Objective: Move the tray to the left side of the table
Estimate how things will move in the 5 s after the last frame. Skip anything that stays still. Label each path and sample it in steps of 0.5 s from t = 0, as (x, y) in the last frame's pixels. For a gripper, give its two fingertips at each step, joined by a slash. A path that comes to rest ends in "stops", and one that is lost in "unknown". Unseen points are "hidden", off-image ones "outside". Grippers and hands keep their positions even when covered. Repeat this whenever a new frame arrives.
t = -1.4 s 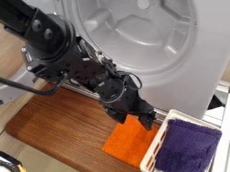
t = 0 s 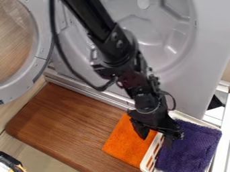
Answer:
white plastic tray: (182, 151) (182, 151) (188, 152) (178, 146) (168, 140) (158, 133) (122, 121) (90, 117) (81, 117) stops
purple folded towel: (187, 149) (187, 149) (192, 150) (182, 143) (173, 136) (163, 129) (128, 116) (97, 112) (88, 113) stops
black robot gripper: (144, 139)/(170, 148) (151, 142)/(174, 153) (159, 144)/(169, 149) (149, 135)/(159, 140) (139, 126)/(148, 131) (130, 117)/(138, 121) (98, 108)/(105, 113) (70, 107)/(76, 111) (64, 107)/(69, 110) (61, 105)/(69, 109) (61, 101)/(75, 109)

